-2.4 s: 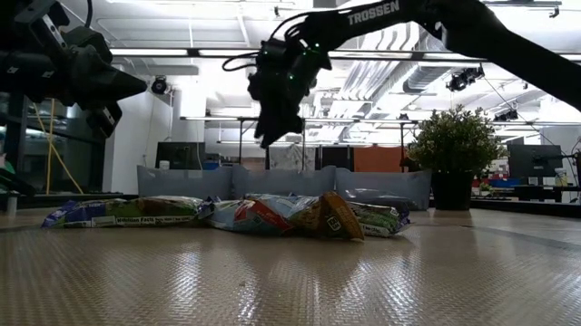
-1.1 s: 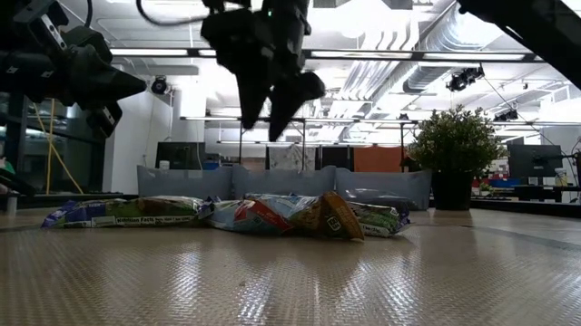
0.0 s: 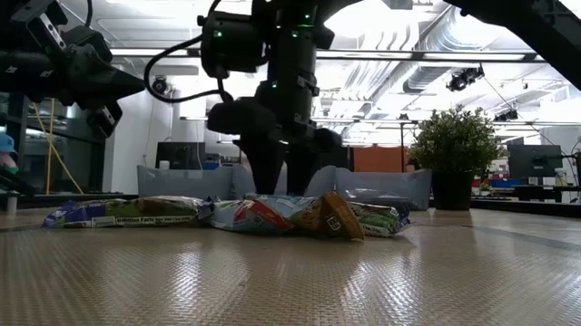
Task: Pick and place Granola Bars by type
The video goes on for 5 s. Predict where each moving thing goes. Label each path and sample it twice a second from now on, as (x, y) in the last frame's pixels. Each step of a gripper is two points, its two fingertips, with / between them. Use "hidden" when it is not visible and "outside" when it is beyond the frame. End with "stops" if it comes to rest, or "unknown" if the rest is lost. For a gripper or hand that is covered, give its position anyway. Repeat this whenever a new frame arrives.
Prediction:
tan granola bar: hidden hidden hidden hidden hidden hidden (265, 165) (233, 117) (195, 58) (185, 9) (215, 1)
robot's right gripper: (267, 207)/(291, 206) (261, 205)/(285, 205) (258, 217)/(284, 216) (262, 217)/(283, 216) (275, 218)/(288, 217) (278, 217)/(286, 217) (249, 179)/(257, 180) (210, 110)/(216, 116) (176, 46)/(179, 57) outside outside

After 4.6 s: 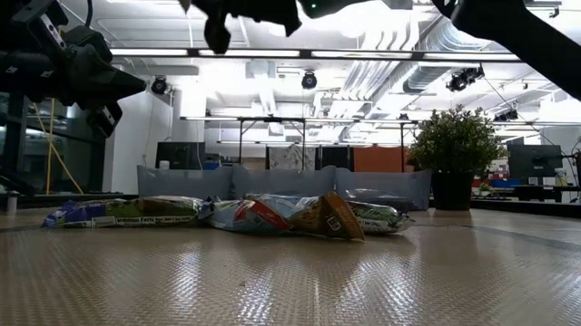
tan granola bar: (184, 0) (222, 2) (260, 30) (284, 78) (295, 155) (292, 171) hidden hidden hidden hidden hidden
robot's right gripper: outside outside (254, 21)/(256, 25) (273, 72)/(276, 73) (282, 150)/(282, 150) (284, 167)/(284, 167) (281, 165)/(283, 166) (260, 121)/(264, 125) (229, 19)/(228, 39) (208, 35)/(214, 55) (204, 37)/(218, 55)

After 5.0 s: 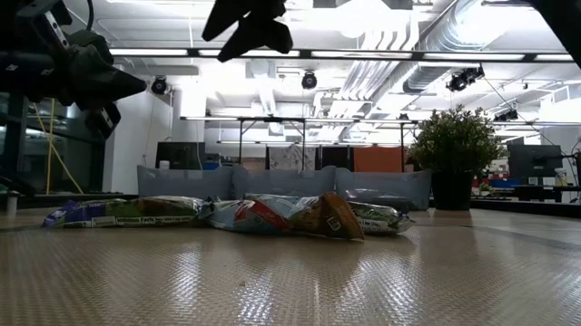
robot's right gripper: (204, 37)/(218, 55) (181, 38)/(196, 57) (215, 143)/(231, 151) (239, 181)/(256, 186) (232, 197)/(249, 201) (231, 219)/(249, 222) (235, 223)/(249, 224) (236, 224)/(249, 224) (236, 224)/(249, 224) (239, 224)/(248, 223) (243, 192)/(250, 193)

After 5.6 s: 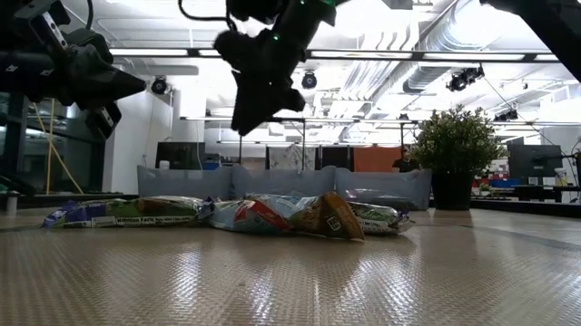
orange and white granola bar: hidden hidden hidden hidden hidden hidden hidden (243, 204) (227, 195) (208, 147) (205, 75)
robot's right gripper: (232, 128)/(238, 131) (242, 150)/(244, 153) (260, 187)/(259, 188) (236, 186)/(237, 185) (231, 202)/(231, 200) (242, 226)/(242, 223) (240, 226)/(241, 224) (235, 223)/(236, 222) (216, 201)/(217, 201) (193, 148)/(195, 149) (192, 73)/(195, 75)

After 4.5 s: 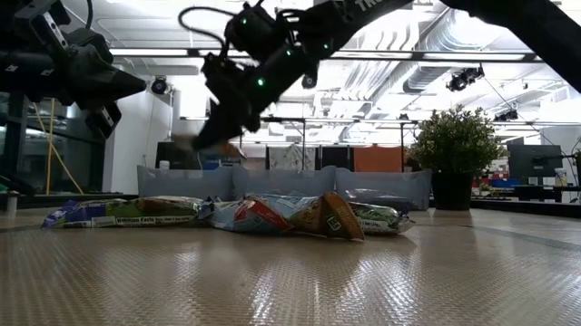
orange and white granola bar: (208, 147) (205, 75) (236, 77) (270, 90) (282, 120) (285, 157) (291, 172) (292, 174) (292, 181) (291, 190) (291, 190)
robot's right gripper: (193, 148)/(195, 149) (192, 73)/(195, 75) (212, 48)/(215, 51) (257, 91)/(259, 92) (274, 128)/(275, 129) (271, 163)/(272, 164) (280, 179)/(282, 181) (280, 180)/(282, 181) (280, 179)/(285, 184) (276, 170)/(281, 176) (260, 86)/(264, 97)

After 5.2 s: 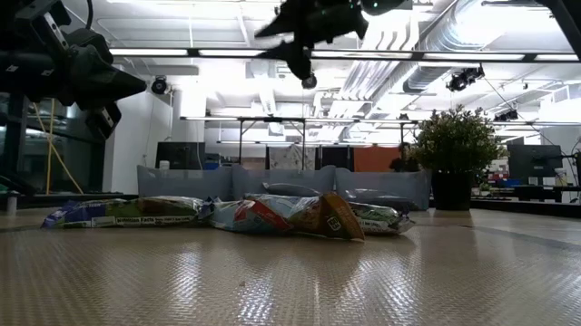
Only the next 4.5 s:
robot's right gripper: (253, 39)/(255, 55) outside outside outside/(261, 6) (250, 111)/(285, 138) (288, 145)/(318, 162) (280, 157)/(319, 175) (304, 212)/(343, 219) (302, 228)/(340, 232) (311, 263)/(348, 262)

